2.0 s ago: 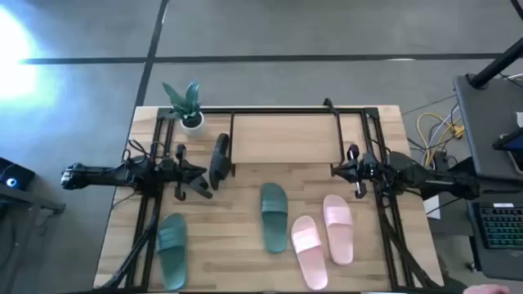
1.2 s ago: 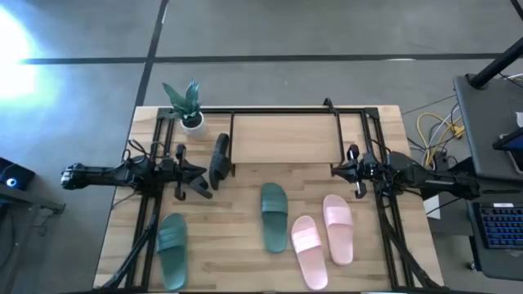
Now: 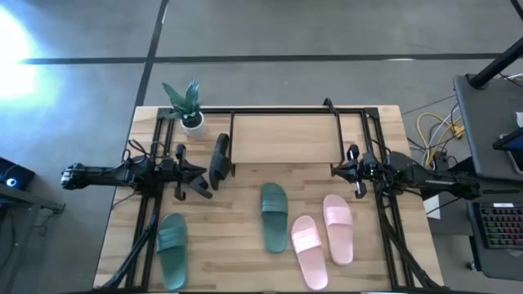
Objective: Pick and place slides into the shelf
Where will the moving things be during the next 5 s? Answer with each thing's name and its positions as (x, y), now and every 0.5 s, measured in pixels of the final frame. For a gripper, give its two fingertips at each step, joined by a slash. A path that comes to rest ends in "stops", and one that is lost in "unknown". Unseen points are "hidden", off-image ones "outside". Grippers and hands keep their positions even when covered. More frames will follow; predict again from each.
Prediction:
robot's left gripper: (207, 171)/(207, 171) (207, 171)/(207, 171) (207, 169)/(207, 169) (196, 159)/(196, 159) (162, 141)/(162, 141) (168, 142)/(168, 142) (168, 139)/(168, 139) (176, 142)/(176, 142) (189, 147)/(189, 147) (195, 152)/(195, 152) (198, 154)/(198, 154)
robot's right gripper: (331, 170)/(331, 170) (333, 165)/(333, 165) (360, 156)/(360, 156) (328, 161)/(328, 161) (292, 154)/(292, 154) (259, 153)/(259, 153) (263, 158)/(263, 154) (278, 176)/(281, 167) (276, 205)/(281, 196) (278, 218)/(281, 210) (275, 212)/(279, 204)

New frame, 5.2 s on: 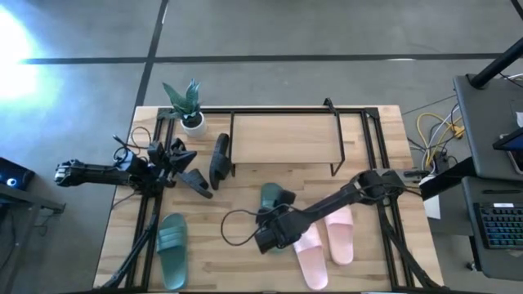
green slide sandal: (275, 217) (274, 216) (265, 213) (276, 179) (295, 141) (303, 131) stops
robot's left gripper: (199, 154)/(199, 154) (200, 155)/(200, 155) (200, 153)/(200, 153) (200, 152)/(200, 152) (200, 151)/(200, 151) (199, 146)/(199, 146) (197, 143)/(197, 143) (197, 142)/(197, 142) (190, 135)/(190, 135) (187, 150)/(187, 150) (205, 177)/(205, 177)
robot's right gripper: (272, 213)/(275, 204) (271, 204)/(273, 198) (264, 204)/(264, 204) (277, 154)/(277, 154) (298, 116)/(298, 116) (296, 118)/(296, 118) (300, 120)/(300, 120) (298, 125)/(299, 119) (291, 141)/(296, 132) (267, 161)/(274, 155) (268, 187)/(273, 182)

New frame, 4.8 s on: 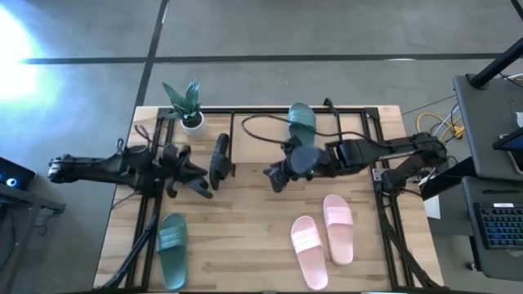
green slide sandal: (172, 251) (172, 251) (172, 251) (172, 251) (172, 251) (173, 245) (181, 228) (202, 205) (238, 168) (263, 141) (266, 132)
robot's left gripper: (209, 174)/(209, 174) (200, 189)/(200, 189) (190, 224)/(190, 224) (168, 252)/(168, 253) (168, 245)/(170, 253) (169, 230)/(170, 234) (174, 230)/(174, 230) (196, 202)/(196, 202) (242, 146)/(242, 146) (264, 126)/(264, 126) (267, 120)/(267, 120)
robot's right gripper: (265, 173)/(271, 168) (271, 200)/(276, 195) (279, 212)/(283, 204) (279, 211)/(282, 202) (280, 209)/(282, 201) (280, 209)/(283, 201) (273, 205)/(277, 198) (268, 186)/(271, 181) (290, 158)/(294, 154) (309, 160)/(311, 157) (314, 164)/(316, 161)

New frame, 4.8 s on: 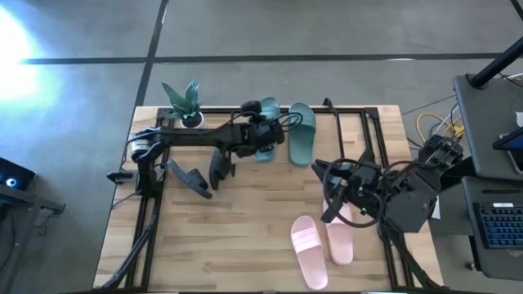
green slide sandal: (266, 130) (266, 136) (266, 137) (265, 138) (265, 138) (265, 138) (266, 138) (271, 138) stops
robot's left gripper: (264, 116)/(264, 116) (268, 121)/(270, 125) (267, 123)/(270, 133) (251, 135)/(254, 141) (242, 141)/(242, 141) (242, 131)/(242, 131) (252, 129)/(252, 129) (256, 133)/(256, 133) (251, 132)/(251, 132) (258, 147)/(258, 147) (265, 151)/(265, 151)
robot's right gripper: (314, 163)/(317, 160) (315, 163)/(317, 160) (315, 163)/(317, 160) (315, 163)/(316, 163) (320, 145)/(320, 145) (321, 130)/(321, 130) (320, 127)/(320, 127) (316, 128)/(316, 128) (317, 138)/(317, 138) (296, 152)/(296, 152) (299, 160)/(299, 160)

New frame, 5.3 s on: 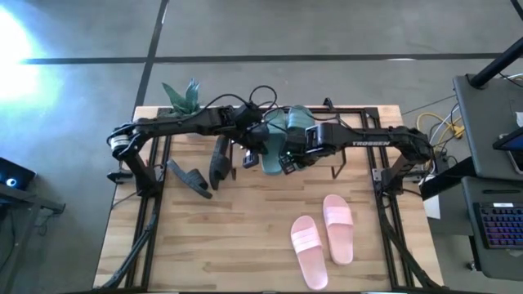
robot's left gripper: (267, 150)/(267, 150) (270, 144)/(270, 144) (275, 140)/(275, 140) (274, 134)/(274, 134) (265, 133)/(265, 133) (255, 134)/(255, 134) (257, 134)/(257, 134) (261, 136)/(261, 136) (259, 138)/(259, 138) stops
robot's right gripper: (299, 163)/(299, 163) (300, 166)/(300, 166) (305, 161)/(305, 161) (303, 164)/(303, 164) (303, 162)/(303, 162) (293, 134)/(293, 134) (283, 135)/(283, 134) (286, 132)/(286, 132) (287, 128)/(287, 128) (297, 125)/(297, 125) (311, 132)/(311, 132)

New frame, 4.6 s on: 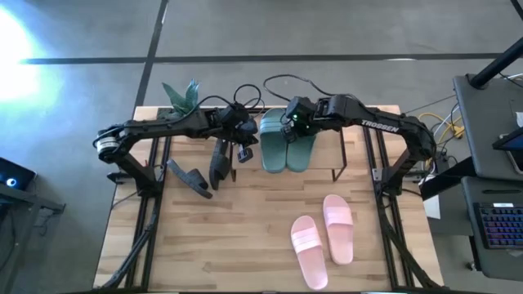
robot's left gripper: (257, 140)/(257, 140) (257, 140)/(257, 140) (261, 139)/(261, 139) (261, 139)/(261, 139) (261, 139)/(261, 139) (261, 139)/(261, 139) (262, 139)/(262, 139) (258, 138)/(258, 138) (239, 158)/(239, 158) (225, 164)/(225, 164) (218, 166)/(218, 166)
robot's right gripper: (298, 130)/(298, 130) (311, 133)/(311, 133) (318, 122)/(318, 122) (306, 112)/(306, 112) (298, 113)/(298, 113) (301, 114)/(301, 114) (319, 128)/(319, 128) (326, 138)/(326, 138) (325, 176)/(325, 176) (321, 235)/(327, 231) (341, 245)/(349, 235)

